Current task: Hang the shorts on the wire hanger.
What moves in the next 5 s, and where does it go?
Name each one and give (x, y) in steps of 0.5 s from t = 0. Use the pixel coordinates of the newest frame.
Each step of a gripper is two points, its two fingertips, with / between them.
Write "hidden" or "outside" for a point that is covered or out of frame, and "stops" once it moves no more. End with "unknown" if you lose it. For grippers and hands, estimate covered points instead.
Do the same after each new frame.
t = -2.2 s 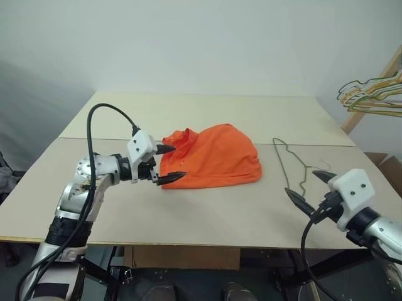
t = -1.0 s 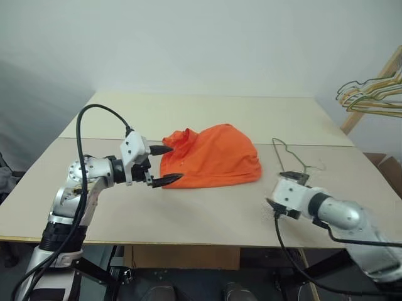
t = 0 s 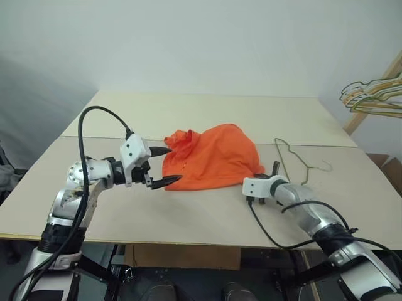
orange shorts: (212, 159) (211, 158) (211, 156) (206, 159) (201, 164) (205, 140) (209, 108) (217, 96) (222, 119) (206, 165) (201, 190)
green wire hanger: (298, 167) (302, 168) (307, 169) (304, 168) (301, 167) (300, 166) (299, 165) (304, 165) (310, 167) (299, 168) (293, 168)
left gripper: (173, 150)/(183, 176) (170, 162)/(176, 178) (171, 171)/(173, 174) (166, 178)/(167, 181) (158, 187)/(160, 189) (164, 140)/(166, 143) (170, 79)/(172, 81) (175, 57)/(176, 60) (174, 109)/(175, 112) (162, 199)/(162, 202) (159, 242)/(159, 247)
right gripper: (254, 174)/(253, 177) (249, 173)/(248, 176) (244, 171)/(244, 174) (243, 174)/(243, 177) (242, 177)/(241, 179) (251, 130)/(250, 133) (261, 72)/(260, 74) (270, 56)/(269, 58) (270, 108)/(269, 112) (254, 179)/(253, 185) (255, 215)/(256, 222)

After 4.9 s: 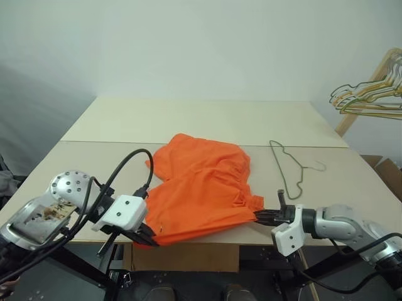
orange shorts: (201, 190) (202, 193) (202, 200) (198, 201) (197, 202) (198, 202) (197, 202) (196, 203) (193, 205) stops
green wire hanger: (293, 168) (293, 168) (293, 168) (290, 165) (289, 165) (292, 164) (280, 150) (242, 132) (232, 134) (231, 127) (230, 126)
left gripper: (158, 243)/(158, 246) (161, 238)/(162, 250) (150, 213)/(131, 248) (193, 155)/(194, 185) (204, 148)/(209, 176) (203, 149)/(208, 178) (203, 138)/(207, 165) (201, 121)/(206, 145) (201, 146)/(203, 165) (200, 147)/(204, 164) (194, 156)/(198, 167)
right gripper: (254, 213)/(254, 221) (260, 221)/(261, 229) (278, 207)/(271, 237) (310, 176)/(296, 186) (301, 175)/(289, 185) (293, 178)/(286, 183) (287, 170)/(285, 172) (281, 138)/(280, 141) (273, 131)/(272, 134) (272, 126)/(271, 129) (271, 124)/(269, 128)

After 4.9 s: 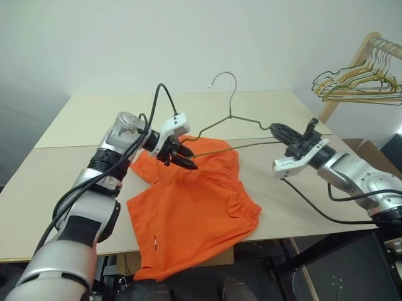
orange shorts: (190, 206) (190, 206) (192, 206) (197, 204) (203, 201) (204, 200) (205, 199) (205, 199) (204, 199) stops
green wire hanger: (230, 126) (229, 126) (228, 129) (230, 138) (231, 144) (232, 151) (270, 164) (311, 190) (309, 207) (303, 201) (303, 211)
left gripper: (194, 155)/(199, 168) (195, 159)/(197, 162) (193, 157)/(194, 160) (191, 158)/(191, 161) (193, 162)/(192, 166) (195, 167)/(193, 173) (191, 150)/(189, 171) (189, 151)/(187, 178) (194, 158)/(189, 187) (192, 161)/(188, 190) (190, 162)/(187, 191)
right gripper: (271, 124)/(269, 127) (271, 125)/(269, 129) (265, 132)/(260, 154) (267, 139)/(260, 169) (264, 156)/(261, 177) (264, 171)/(263, 178) (288, 200)/(287, 203) (313, 236)/(312, 239) (314, 253)/(313, 256) (310, 246)/(309, 249) (312, 260)/(311, 263)

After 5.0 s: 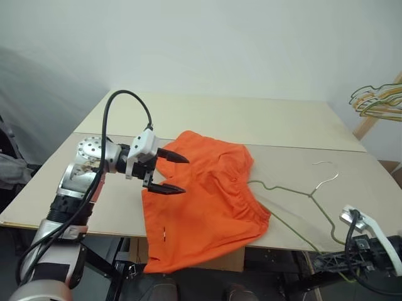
orange shorts: (202, 201) (201, 202) (202, 203) (203, 201) (203, 196) (201, 199) (199, 202) (193, 203) (197, 202) (195, 200) (197, 196)
green wire hanger: (303, 211) (290, 208) (296, 218) (283, 206) (274, 191) (275, 195) (276, 199) (269, 195) (271, 193) (261, 179) (260, 166)
left gripper: (190, 162)/(187, 191) (189, 162)/(185, 192) (185, 167)/(181, 198) (185, 165)/(181, 195) (185, 162)/(181, 192) (185, 163)/(181, 193) (185, 164)/(180, 194) stops
right gripper: (312, 260)/(311, 263) (301, 256)/(300, 259) (322, 267)/(322, 270) (292, 250)/(291, 253) (269, 225)/(269, 228) (270, 230)/(269, 232) (270, 235)/(270, 237) (264, 230)/(264, 233) (266, 228)/(266, 230) (254, 212)/(254, 214) (254, 199)/(254, 202)

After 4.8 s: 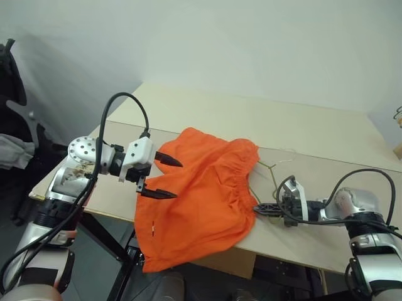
orange shorts: (195, 199) (198, 192) (194, 192) (182, 199) (178, 201) (177, 202) (178, 201) (177, 201) stops
green wire hanger: (260, 176) (260, 151) (248, 141) (220, 150) (205, 152) (205, 151) (208, 148) (208, 143) (210, 137) (212, 135) (211, 134)
left gripper: (183, 166)/(178, 196) (184, 165)/(179, 194) (178, 149)/(172, 179) (172, 131)/(164, 161) (177, 139)/(166, 168) (173, 144)/(167, 167) (169, 152)/(168, 159) (168, 155)/(168, 158) (170, 155)/(171, 158) stops
right gripper: (253, 208)/(253, 210) (255, 187)/(255, 189) (254, 180)/(253, 182) (246, 186)/(244, 189) (239, 183)/(238, 186) (240, 182)/(238, 185) (242, 176)/(240, 180) (274, 161)/(263, 175) (271, 176)/(255, 193) (237, 197)/(229, 204) (227, 194)/(226, 196)

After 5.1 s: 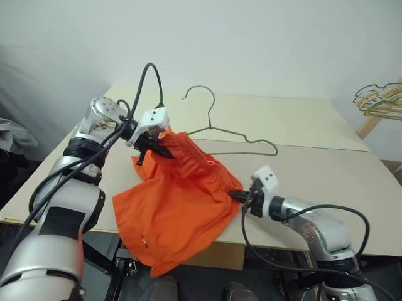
orange shorts: (175, 201) (202, 204) (206, 203) (209, 203) (203, 207) (202, 206) (203, 205) (204, 203) (207, 202) (209, 201) (210, 201)
green wire hanger: (211, 134) (203, 167) (206, 173) (210, 169) (205, 177) (205, 178) (208, 173) (211, 171) (217, 171) (223, 171) (227, 172)
left gripper: (173, 156)/(173, 158) (165, 167)/(165, 171) (170, 172)/(170, 175) (173, 170)/(173, 173) (168, 173)/(167, 176) (170, 173)/(169, 176) (172, 170)/(171, 173) (171, 163)/(172, 170) (167, 161)/(168, 165) (164, 158)/(164, 161) (162, 156)/(161, 159)
right gripper: (229, 192)/(228, 194) (261, 194)/(261, 196) (257, 191)/(256, 194) (275, 176)/(265, 193) (240, 158)/(230, 183) (215, 162)/(209, 179) (211, 165)/(208, 172) (212, 166)/(210, 169) (217, 165)/(215, 168) (221, 164)/(220, 167) (227, 165)/(226, 168)

